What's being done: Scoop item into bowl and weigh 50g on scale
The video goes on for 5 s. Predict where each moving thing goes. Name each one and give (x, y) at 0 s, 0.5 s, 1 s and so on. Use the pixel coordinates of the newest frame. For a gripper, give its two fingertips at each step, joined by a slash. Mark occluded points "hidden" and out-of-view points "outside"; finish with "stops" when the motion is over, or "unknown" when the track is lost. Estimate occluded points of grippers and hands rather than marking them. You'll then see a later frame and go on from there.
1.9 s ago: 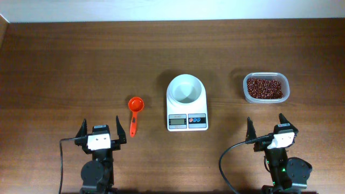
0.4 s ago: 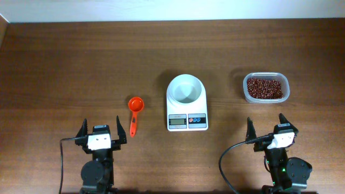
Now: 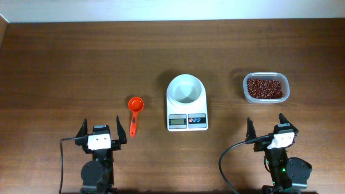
robot's left gripper: (88, 121)/(117, 118) (88, 121)/(117, 118) (88, 121)/(117, 118) (87, 117)/(117, 115) (101, 116)/(130, 119) (119, 98)/(138, 98) (139, 106)/(139, 106) (142, 94)/(142, 94) (139, 87)/(139, 87) (126, 108)/(150, 106) (135, 113)/(146, 112)

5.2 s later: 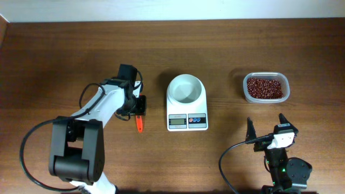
orange measuring scoop: (137, 109) (137, 108) (137, 104) (137, 101) (142, 88) (156, 88) (161, 79) (161, 75) (165, 76) (169, 77) (169, 76)
robot's left gripper: (136, 113)/(146, 113) (135, 111)/(143, 110) (136, 111)/(141, 110) (137, 111)/(141, 110) (140, 87)/(143, 85) (159, 95)/(162, 93) (162, 82)/(163, 78) (163, 81)/(164, 77) (163, 82)/(164, 79) (172, 86)/(173, 82) (172, 85)/(173, 82)
robot's right gripper: (249, 118)/(279, 114) (249, 118)/(279, 114) (249, 118)/(279, 114) (249, 118)/(279, 114) (249, 118)/(279, 114) (246, 119)/(275, 113) (260, 98)/(289, 98) (219, 84)/(228, 84) (166, 89)/(181, 84) (166, 86)/(176, 84) (171, 84)/(173, 84)

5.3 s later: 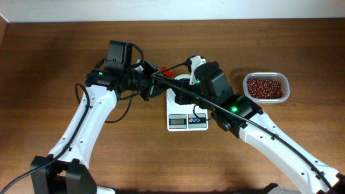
orange measuring scoop: (170, 76) (200, 77) (262, 75) (277, 88) (275, 88) (274, 87) (273, 88) stops
robot's left gripper: (172, 86)/(174, 81) (165, 89)/(178, 70) (165, 74)/(180, 74) (169, 81)/(188, 87) (170, 82)/(191, 90) (170, 82)/(190, 90) (168, 82)/(189, 89) stops
robot's right gripper: (173, 84)/(173, 84) (189, 83)/(189, 83) (265, 79)/(265, 79) (277, 88)/(278, 88) (271, 83)/(280, 85) (273, 78)/(290, 81) (268, 74)/(287, 77) (268, 91)/(278, 93) (274, 81)/(274, 81) (280, 84)/(280, 84) (269, 85)/(283, 89)

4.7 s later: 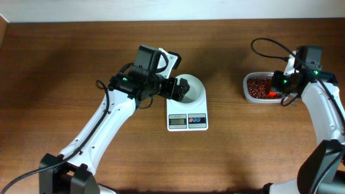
robot's left gripper: (167, 81)/(188, 89) (167, 81)/(188, 89) (167, 81)/(188, 89) (167, 81)/(188, 89) (167, 82)/(188, 89) (175, 93)/(175, 93) (189, 121)/(189, 121) (187, 120)/(187, 120) (187, 119)/(187, 119) (184, 117)/(189, 121) (185, 116)/(190, 120)
robot's right gripper: (277, 86)/(277, 86) (268, 85)/(283, 90) (268, 81)/(281, 85) (264, 82)/(278, 86) (266, 85)/(272, 86) (271, 85)/(271, 85) (271, 85)/(272, 85) (275, 84)/(275, 84) (269, 85)/(269, 85) (258, 83)/(282, 89) (268, 82)/(290, 87)

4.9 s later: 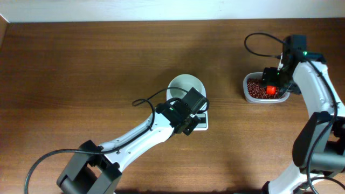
orange measuring scoop: (272, 88) (279, 88) stops
robot's left gripper: (185, 116)/(190, 120) (185, 116)/(190, 120) (185, 115)/(191, 120) (190, 122)/(190, 122) (195, 120)/(195, 120) (194, 122)/(194, 122) stops
robot's right gripper: (266, 84)/(289, 89) (282, 84)/(307, 92) (274, 81)/(300, 90) stops

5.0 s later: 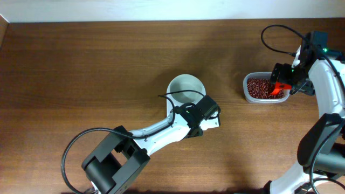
robot's left gripper: (193, 122)/(193, 122) (192, 121)/(192, 121) (192, 121)/(192, 121) (192, 114)/(192, 114) (196, 121)/(196, 121) (113, 42)/(113, 42) (90, 81)/(90, 81) (140, 117)/(140, 117) (179, 125)/(179, 125) (188, 125)/(188, 125) (199, 134)/(199, 134)

